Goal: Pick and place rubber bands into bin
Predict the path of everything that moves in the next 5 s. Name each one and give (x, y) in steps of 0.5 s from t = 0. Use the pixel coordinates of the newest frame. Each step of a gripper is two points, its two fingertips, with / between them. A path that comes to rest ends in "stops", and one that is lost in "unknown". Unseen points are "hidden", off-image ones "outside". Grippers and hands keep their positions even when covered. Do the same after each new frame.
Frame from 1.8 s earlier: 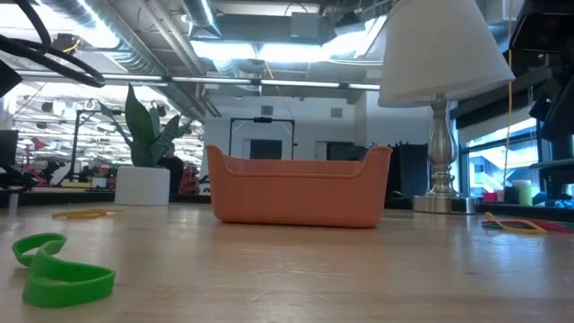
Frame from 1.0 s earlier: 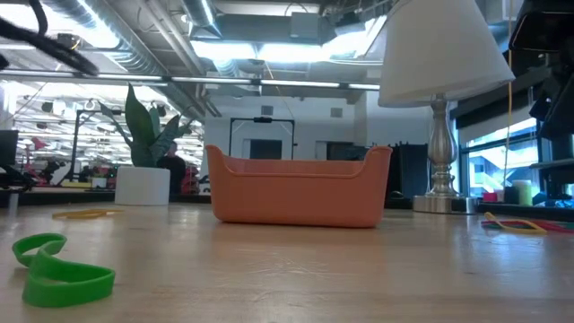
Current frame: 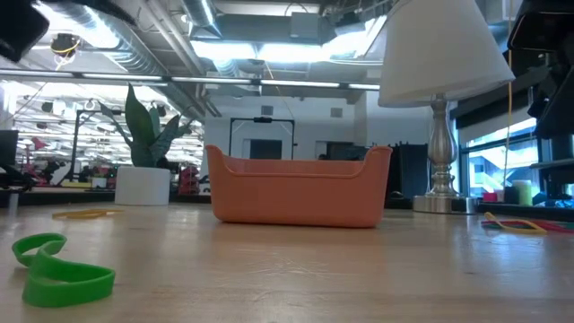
robot's left gripper: outside outside outside outside (99, 92)/(99, 92) (265, 128)/(265, 128) (300, 197)/(301, 198) (291, 177)/(294, 177) (287, 97)/(291, 94) (179, 84)/(179, 84) (25, 114)/(25, 114)
robot's right gripper: (550, 128)/(541, 137) (549, 126)/(541, 136) (549, 126)/(541, 136) (533, 124)/(526, 133) (523, 120)/(517, 129) (512, 115)/(508, 125) (485, 117)/(484, 126) (486, 118)/(484, 127) (486, 117)/(484, 126) (486, 118)/(484, 127) (482, 111)/(481, 119)

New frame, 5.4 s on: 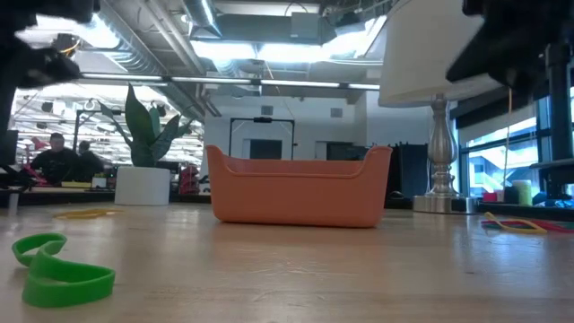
thin yellow rubber band: (515, 224) (515, 224) (515, 224) (517, 225) (518, 221) (514, 161) (471, 87) (362, 69) (287, 111) (283, 154) hidden
robot's left gripper: outside (67, 109)/(67, 109) (126, 56)/(126, 56) (119, 51)/(119, 51) (119, 51)/(119, 51) (118, 52)/(118, 52) (119, 52)/(119, 52) (127, 54)/(126, 54) stops
robot's right gripper: (446, 79)/(446, 79) (487, 117)/(487, 117) (482, 188)/(495, 188) (481, 218)/(498, 220) (486, 224)/(488, 224) (509, 132)/(510, 132) (480, 57)/(480, 58) (341, 11)/(341, 11) (288, 73)/(288, 73) (290, 159)/(291, 159) (281, 190)/(284, 190)

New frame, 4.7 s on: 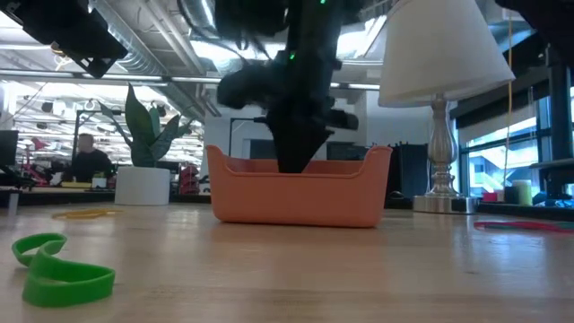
robot's left gripper: (124, 55)/(124, 54) (124, 55)/(124, 54) (124, 55)/(124, 55) (125, 61)/(125, 60) (175, 60)/(175, 60) (104, 76)/(104, 76) outside outside outside outside outside
robot's right gripper: (285, 183)/(287, 183) (280, 190)/(286, 191) (287, 161)/(308, 164) (348, 97)/(361, 97) (463, 96)/(467, 101) (487, 139)/(489, 146) (493, 146)/(493, 151) (493, 146)/(492, 151) (493, 145)/(492, 151) stops

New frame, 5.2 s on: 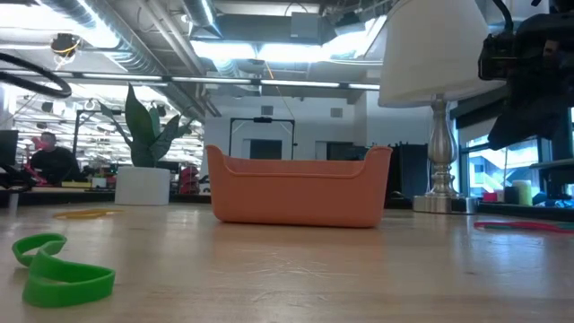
orange plastic bin: (299, 188) (299, 188) (299, 188) (299, 188) (299, 188) (299, 188) (289, 187) (276, 187) (266, 187) stops
black rubber band: hidden hidden (212, 97) (318, 128) (333, 149) (349, 169) hidden hidden hidden hidden hidden
robot's left gripper: outside outside (230, 92)/(230, 91) (345, 144)/(345, 144) (353, 174)/(358, 173) (338, 149)/(345, 145) (283, 124)/(288, 121) (204, 150)/(204, 150) (159, 113)/(159, 113) (145, 109)/(145, 109) (140, 105)/(140, 105)
robot's right gripper: (490, 142)/(490, 148) (486, 137)/(486, 144) (478, 127)/(479, 135) (474, 125)/(476, 134) (476, 129)/(479, 137) (480, 133)/(482, 141) (480, 133)/(481, 140) (446, 99)/(447, 107) (337, 54)/(337, 54) (269, 114)/(270, 114) (264, 177)/(271, 179)

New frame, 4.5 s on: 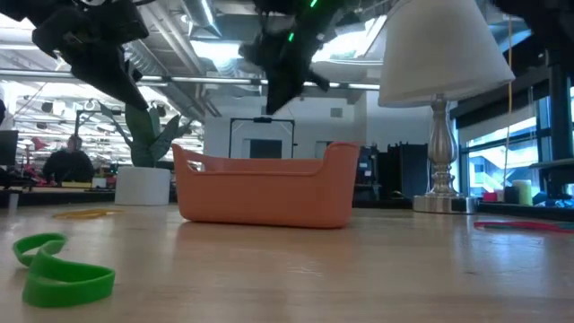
robot's right gripper: (269, 114)/(270, 114) (264, 177)/(271, 179) (272, 209)/(286, 210) (286, 224)/(287, 224) (276, 151)/(276, 151) (273, 84)/(273, 84) (269, 120)/(269, 120) (286, 179)/(291, 181) (265, 133)/(280, 140) (336, 98)/(342, 103) (448, 125)/(449, 126)

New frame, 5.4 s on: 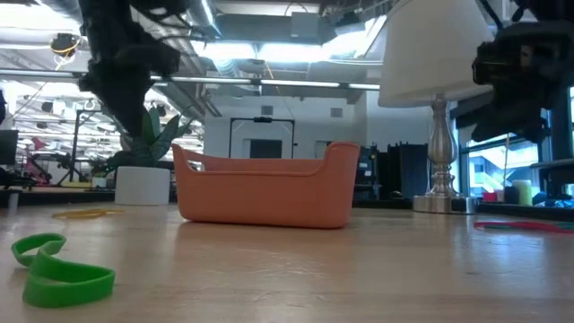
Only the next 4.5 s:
orange plastic bin: (266, 187) (266, 187) (271, 187) (280, 188) stops
wide yellow rubber band: (87, 214) (87, 214) (87, 214) (105, 196) (149, 151) (198, 123) (263, 163) hidden hidden hidden
robot's left gripper: (135, 136)/(137, 136) (103, 169)/(126, 173) (82, 204)/(109, 212) (81, 219)/(100, 227) (89, 189)/(89, 189) (219, 89)/(220, 89) (260, 149)/(261, 149) (252, 176)/(262, 173) (251, 151)/(266, 144) (243, 93)/(244, 93)
robot's right gripper: (473, 138)/(473, 139) (483, 133)/(483, 134) (484, 134)/(484, 134) (483, 132)/(483, 133) (483, 132)/(482, 133) (481, 130)/(481, 131) (478, 126)/(478, 128) (478, 126)/(478, 127) (478, 126)/(478, 127) (471, 118)/(471, 118)

